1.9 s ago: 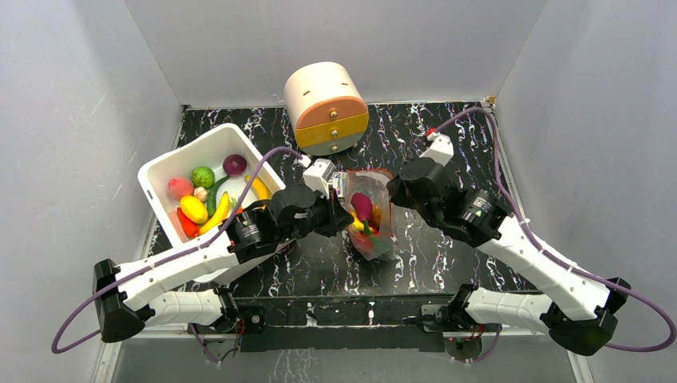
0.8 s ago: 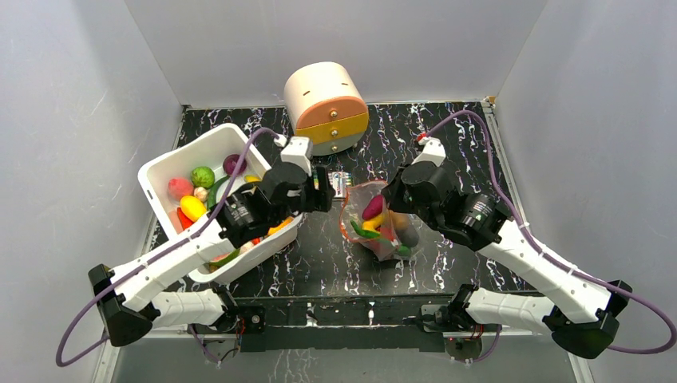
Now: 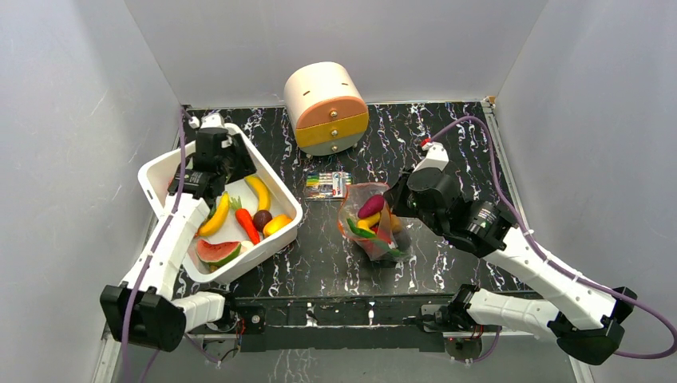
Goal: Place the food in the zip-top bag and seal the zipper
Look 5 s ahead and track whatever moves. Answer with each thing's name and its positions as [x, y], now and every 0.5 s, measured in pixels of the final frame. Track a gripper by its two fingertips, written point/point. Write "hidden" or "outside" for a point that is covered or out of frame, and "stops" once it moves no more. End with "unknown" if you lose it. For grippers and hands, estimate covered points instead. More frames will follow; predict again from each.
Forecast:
round purple onion: hidden [235, 165] [235, 165] [235, 166] [236, 166] [234, 166] [231, 164] [229, 163] [248, 167] [283, 186] [307, 208]
robot's left gripper: [234, 170]/[251, 164] [237, 176]/[244, 170] [225, 174]/[241, 166] [223, 169]/[242, 162] [226, 170]/[243, 163] [225, 171]/[241, 165] [221, 170]/[237, 162] [220, 171]/[236, 164] [244, 175]/[260, 172] [280, 195]/[291, 200] [304, 214]/[311, 222]

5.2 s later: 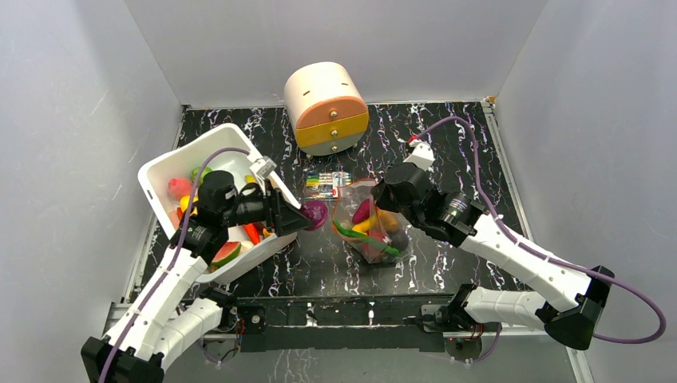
clear zip-top bag with orange zipper: [369, 221] [376, 221] [372, 224] [369, 226] [366, 230] [363, 233] stops
round purple onion: [314, 215] [335, 227] [348, 233] [359, 240] [359, 246] [359, 251] [358, 255] [357, 256] [357, 256] [357, 255] [360, 250]
magenta sweet potato: [363, 212] [365, 212] [364, 211] [363, 211] [358, 215] [352, 220] [348, 224] stops
yellow pear-shaped fruit: [364, 225] [368, 225] [369, 224] [368, 223] [361, 228] [354, 233] stops
robot's left gripper: [304, 215]/[312, 223] [329, 226]/[337, 234] [342, 225]/[351, 233] [338, 213]/[345, 217] [323, 206]/[335, 216] [313, 215]/[317, 235] [324, 216]/[324, 230] [324, 220]/[324, 236] [324, 224]/[324, 231] [324, 223]/[324, 223] [322, 215]/[322, 215]
robot's right gripper: [374, 189]/[374, 189] [373, 191]/[373, 191] [372, 196]/[372, 196] [369, 197]/[369, 197] [372, 196]/[372, 196] [365, 208]/[365, 208] [355, 215]/[355, 215] [354, 215]/[354, 215] [354, 215]/[354, 215] [353, 215]/[353, 215] [377, 227]/[386, 219]

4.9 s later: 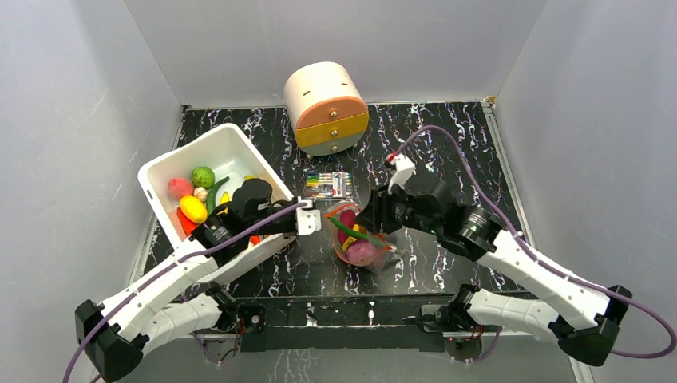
clear zip-top bag with orange zipper: [360, 236] [356, 229] [354, 225] [354, 225] [355, 227] [359, 236] [363, 245] [357, 246] [354, 247] [352, 248] [347, 247]
round purple onion: [361, 252] [359, 246] [358, 241] [358, 242] [358, 244] [367, 245] [378, 245] [381, 244] [382, 247] [379, 247] [377, 244]
long green chili pepper: [358, 235] [349, 224] [345, 218] [345, 219] [345, 221] [349, 229] [354, 237] [352, 237] [347, 241] [342, 246] [333, 244]
magenta sweet potato: [347, 222] [340, 222] [336, 220] [335, 221] [334, 222] [339, 238] [344, 255] [340, 253] [342, 256] stops
yellow pear-shaped fruit: [351, 238] [348, 232] [344, 230] [344, 230] [344, 231] [350, 245] [356, 261] [353, 261] [353, 268] stops
red apple: hidden [363, 252] [362, 251] [362, 252] [362, 253] [370, 260] [379, 268] [375, 267] [373, 269] [371, 269] [368, 267]
robot's left gripper: [324, 218]/[324, 218] [320, 212]/[320, 212] [319, 205]/[319, 205] [319, 206]/[319, 206] [319, 207]/[319, 207] [315, 208]/[315, 208] [313, 209]/[313, 209] [309, 210]/[309, 210] [306, 206]/[309, 213] [336, 206]/[336, 238] [367, 216]/[364, 250]
robot's right gripper: [357, 218]/[365, 215] [381, 237]/[389, 224] [378, 252]/[381, 241] [386, 239]/[392, 224] [385, 233]/[386, 231] [402, 215]/[402, 214] [414, 222]/[414, 222] [409, 226]/[410, 225] [398, 229]/[398, 228] [381, 231]/[381, 230] [379, 229]/[379, 228]

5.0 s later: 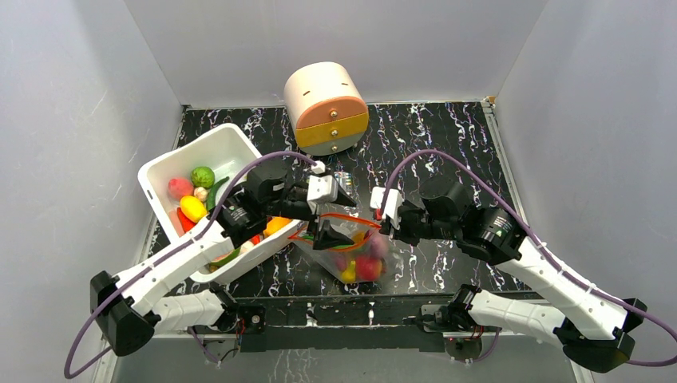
clear zip-top bag with orange zipper: [347, 246] [346, 248] [347, 251] [345, 250] [344, 255] [346, 255] [348, 256] [349, 256] [349, 258] stops
long green chili pepper: [333, 244] [331, 243] [339, 243] [340, 243] [340, 248] [342, 248] [341, 250] [339, 250] [338, 252] [338, 252] [347, 256]
magenta sweet potato: [341, 259] [341, 259] [335, 255] [334, 255] [334, 259] [338, 260] [339, 262] [340, 263] [341, 265] [342, 265] [356, 269]
yellow pear-shaped fruit: [349, 271] [348, 271] [344, 268] [345, 267] [344, 271] [347, 271] [349, 274] [349, 276] [349, 278] [351, 276] [364, 282]
red apple: [368, 267] [367, 267] [364, 265] [366, 265] [366, 271] [369, 270] [370, 272] [369, 273] [369, 273] [371, 271] [383, 272]
robot's left gripper: [358, 208]/[355, 242] [373, 221]/[371, 247] [371, 232]/[371, 232] [368, 231]/[368, 231] [369, 236]/[369, 236] [369, 237]/[369, 237] [367, 227]/[366, 241] [372, 227]/[371, 239] [374, 234]/[373, 239] [374, 233]/[374, 234] [372, 233]/[372, 234]
robot's right gripper: [379, 229]/[379, 228] [379, 229]/[379, 228] [379, 231]/[380, 229] [384, 237]/[391, 221] [377, 237]/[383, 222] [375, 235]/[376, 234] [376, 235]/[376, 235] [371, 235]/[371, 235] [369, 236]/[369, 236] [376, 234]/[376, 234] [375, 237]/[377, 233]

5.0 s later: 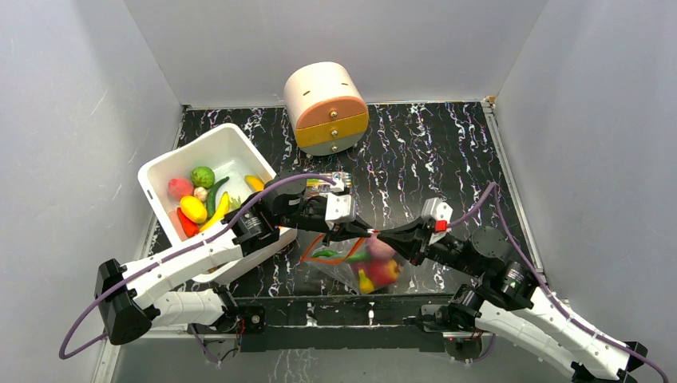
clear zip-top bag with orange zipper: [353, 260] [356, 262] [355, 260] [361, 262] [367, 263] stops
round purple onion: [381, 248] [383, 253] [383, 251] [385, 251] [388, 252] [388, 252] [388, 252] [388, 253] [382, 255] [375, 256] [368, 258]
long green chili pepper: [347, 256] [349, 255] [348, 253] [351, 255] [354, 257] [354, 257] [354, 256] [354, 256] [359, 255] [365, 255] [370, 254]

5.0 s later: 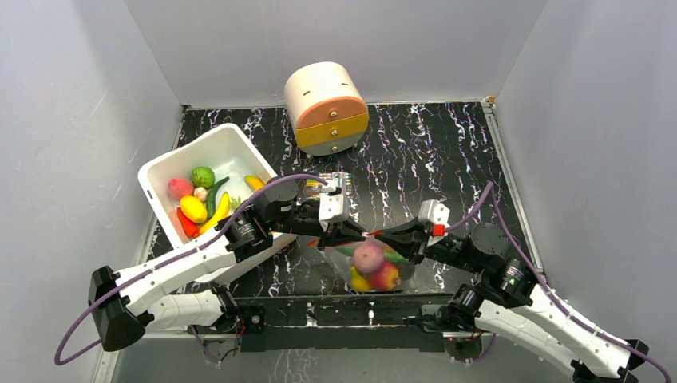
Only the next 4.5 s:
clear zip-top bag with orange zipper: [367, 261] [373, 261] [370, 265] [370, 262] [370, 250] [377, 245] [391, 236] [396, 237] stops
round purple onion: [368, 258] [373, 258] [370, 264] [372, 259] [376, 248] [384, 243] [406, 233] [408, 235] [408, 234] [409, 230]
long green chili pepper: [370, 254] [375, 254] [380, 260] [379, 255] [374, 245] [377, 243] [387, 235] [390, 236] [394, 233] [399, 231]
magenta sweet potato: hidden hidden hidden hidden [358, 257] [363, 255] [381, 249] [383, 250] [384, 245] [385, 234]
yellow pear-shaped fruit: [360, 280] [364, 281] [359, 284] [361, 280] [363, 270] [372, 266] [392, 257] [393, 259] [386, 255] [373, 242]
red apple: [384, 276] [388, 277] [384, 283] [385, 277] [387, 266] [392, 261] [412, 251] [412, 254] [407, 258] [395, 253]
robot's left gripper: [366, 235]/[366, 237] [364, 236]/[364, 238] [365, 240]/[365, 242] [365, 236]/[365, 238] [359, 233]/[359, 235] [345, 239]/[345, 241] [334, 244]/[334, 245] [336, 244]/[336, 246] [329, 225]/[338, 258] [324, 221]/[336, 253]
robot's right gripper: [375, 234]/[375, 234] [380, 233]/[380, 233] [367, 241]/[369, 235] [375, 228]/[375, 228] [386, 211]/[386, 211] [399, 203]/[399, 203] [422, 192]/[422, 192] [423, 194]/[423, 194] [425, 197]/[425, 197] [424, 184]/[424, 184]

